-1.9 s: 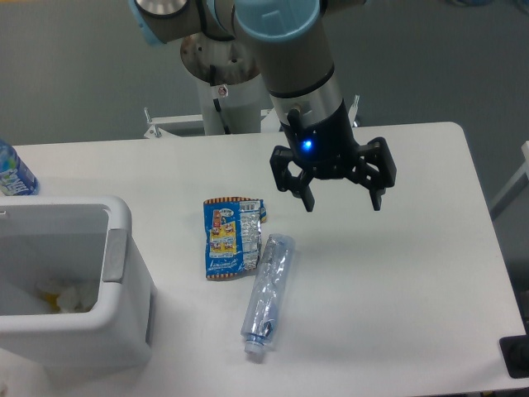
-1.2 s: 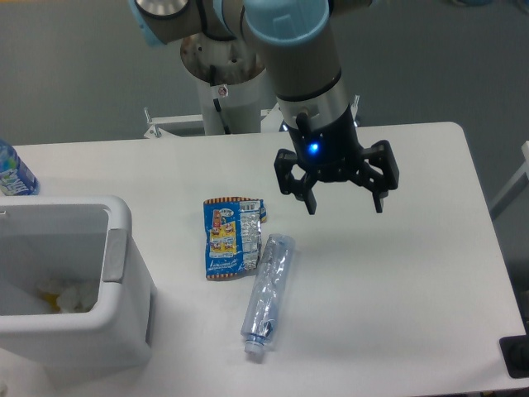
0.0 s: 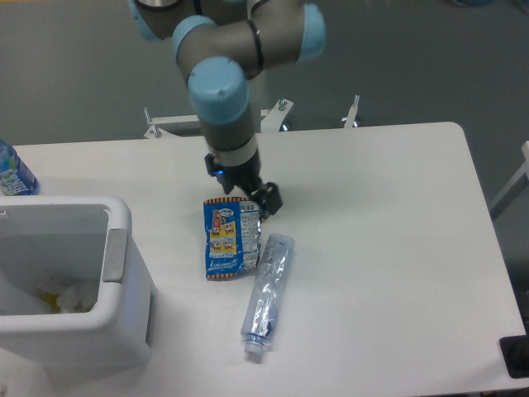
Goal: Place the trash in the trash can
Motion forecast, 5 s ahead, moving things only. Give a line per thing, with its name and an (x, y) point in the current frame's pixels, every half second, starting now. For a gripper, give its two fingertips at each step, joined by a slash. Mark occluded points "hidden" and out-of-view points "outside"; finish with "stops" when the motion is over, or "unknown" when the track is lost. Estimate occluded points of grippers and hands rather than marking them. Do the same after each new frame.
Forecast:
blue snack wrapper: (234, 237) (234, 237) (234, 237) (234, 237) (238, 243) (237, 246) (221, 249) (209, 256) (204, 261) (140, 238) (48, 218)
gripper: (269, 211)/(233, 189) (241, 215)/(212, 189) (230, 214)/(203, 187) (228, 227)/(200, 201) (234, 225)/(215, 207) (230, 216)/(230, 216) (223, 211)/(223, 211) (207, 210)/(207, 210) (208, 208)/(208, 208) (137, 179)/(137, 179) (29, 150)/(29, 150)

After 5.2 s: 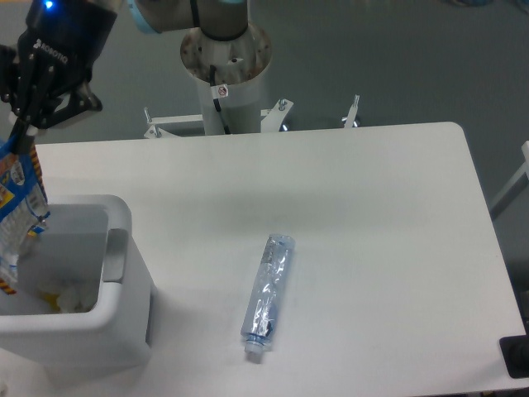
blue snack wrapper: (17, 212) (23, 233) (37, 261) (60, 283) (72, 310) (69, 304) stops
gripper: (11, 149)/(11, 149) (32, 182)/(32, 182) (54, 210)/(54, 210) (76, 206)/(22, 168) (127, 207)/(68, 173) (274, 252)/(214, 233) (336, 308)/(281, 301) (316, 350)/(265, 343) (290, 361)/(242, 352) (278, 358)/(232, 348) (271, 358)/(242, 352)

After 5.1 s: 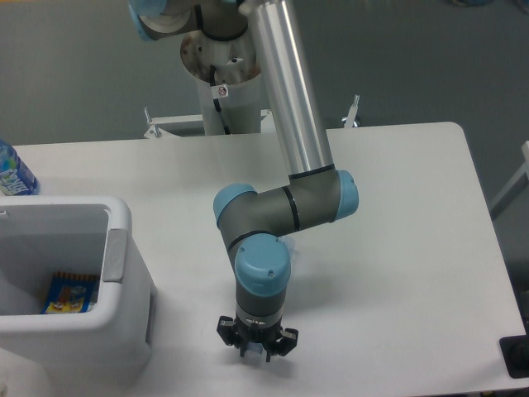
clear plastic bottle: (269, 293) (269, 292) (265, 299) (257, 312) (249, 324) (142, 275) (51, 249) (42, 267) (45, 277) stops
gripper: (270, 357)/(244, 352) (266, 356)/(249, 353) (275, 358)/(264, 356) (305, 387)/(291, 387) (256, 377)/(237, 377) (103, 289)/(79, 286) outside outside (43, 323)/outside (195, 300)/(112, 292) (347, 271)/(279, 279)

